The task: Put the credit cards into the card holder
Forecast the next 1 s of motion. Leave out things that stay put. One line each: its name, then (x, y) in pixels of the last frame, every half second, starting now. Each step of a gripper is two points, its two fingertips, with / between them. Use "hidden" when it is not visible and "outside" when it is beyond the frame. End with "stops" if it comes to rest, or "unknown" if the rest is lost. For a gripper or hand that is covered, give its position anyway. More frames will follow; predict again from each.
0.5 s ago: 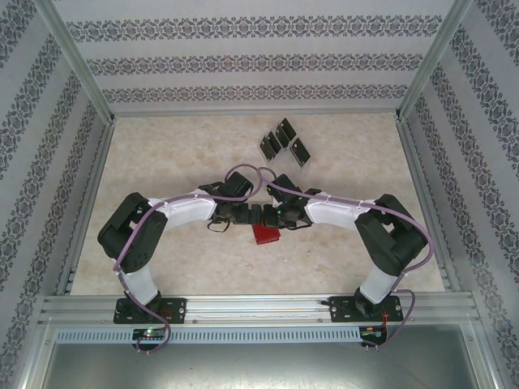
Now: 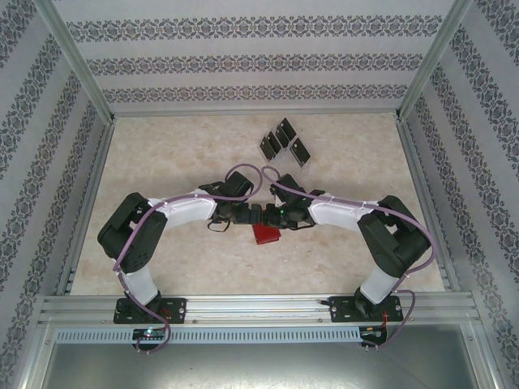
robot's left gripper: (228, 217)/(255, 217) (219, 207)/(246, 207) (166, 168)/(198, 167)
robot's right gripper: (265, 222)/(268, 223) (256, 192)/(278, 195) (340, 154)/(370, 164)

